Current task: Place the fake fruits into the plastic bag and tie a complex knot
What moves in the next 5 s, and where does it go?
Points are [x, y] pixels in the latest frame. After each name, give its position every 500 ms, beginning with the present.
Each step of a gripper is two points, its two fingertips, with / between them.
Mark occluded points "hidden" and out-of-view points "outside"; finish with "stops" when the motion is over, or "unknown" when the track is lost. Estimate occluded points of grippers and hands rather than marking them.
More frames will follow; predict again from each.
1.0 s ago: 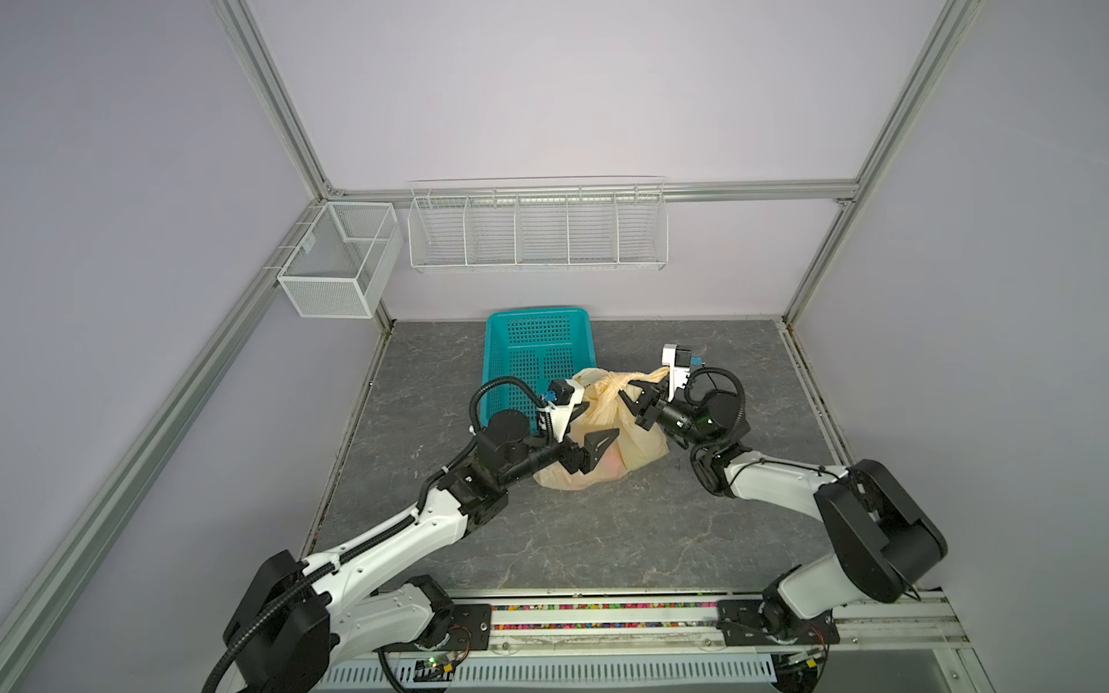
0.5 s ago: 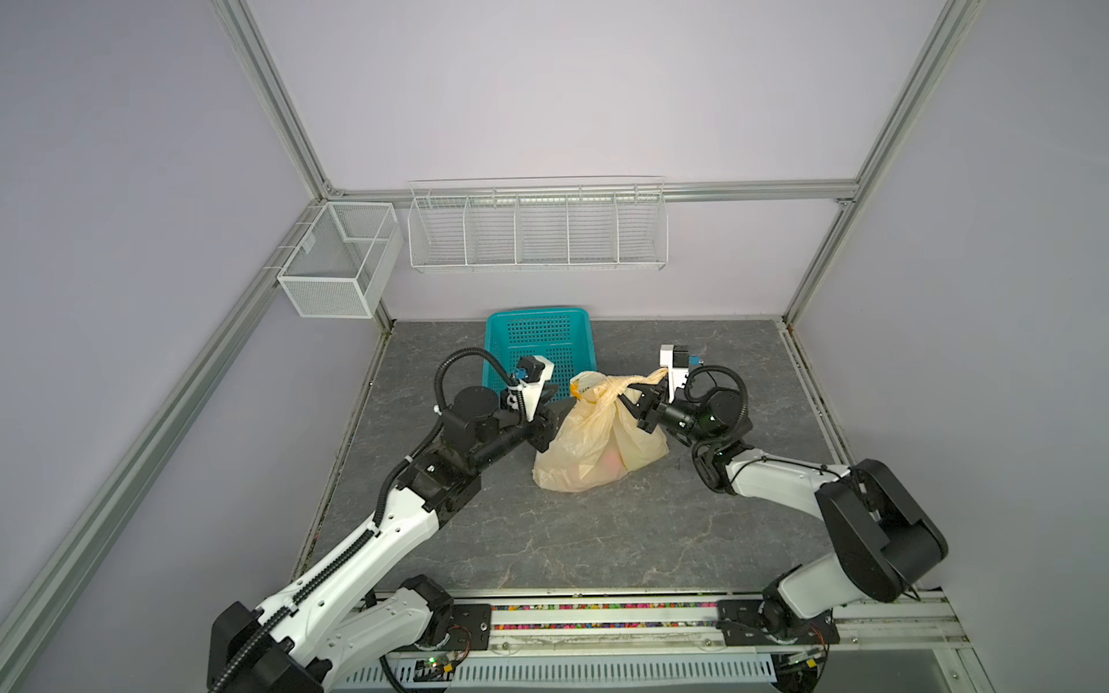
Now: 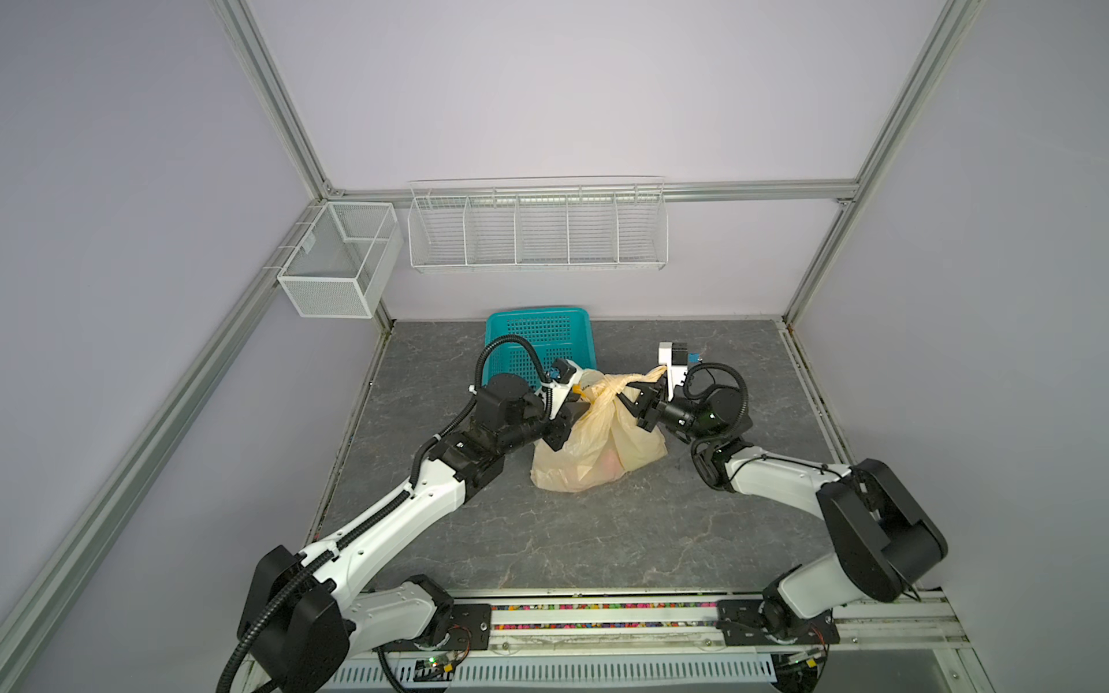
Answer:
robot's left gripper: [579, 397]/[588, 406] [589, 392]/[603, 407] [591, 389]/[611, 413] [595, 394]/[600, 399] [587, 395]/[589, 396] [577, 396]/[579, 397] [578, 397]/[579, 398] [579, 398]/[580, 400] [579, 400]/[580, 401] [563, 397]/[564, 398] [533, 413]/[534, 414]
robot's right gripper: [611, 380]/[612, 379] [608, 381]/[608, 380] [605, 382]/[605, 382] [605, 384]/[605, 384] [604, 389]/[606, 386] [625, 408]/[637, 389] [627, 399]/[641, 371] [628, 404]/[638, 382] [636, 391]/[637, 388] [653, 408]/[654, 407] [674, 425]/[675, 425]

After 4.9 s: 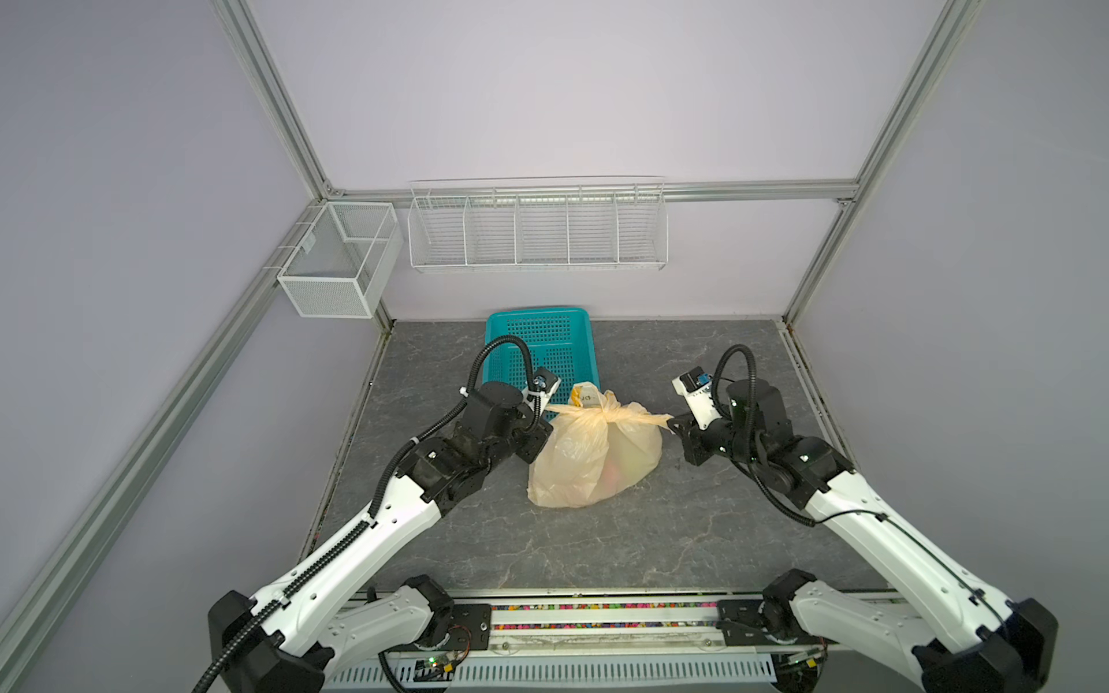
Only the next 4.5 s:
robot's left gripper: [540, 410]/[542, 411] [520, 430]/[521, 431] [522, 436]/[523, 437] [511, 435]/[533, 450] [492, 413]/[533, 434] [435, 406]/[486, 400] [395, 424]/[442, 410] [416, 420]/[459, 412] stops
robot's right gripper: [670, 420]/[671, 419] [684, 437]/[685, 437] [696, 440]/[697, 440] [694, 446]/[715, 442] [717, 404]/[757, 398] [731, 396]/[774, 397] [726, 411]/[766, 411] stops

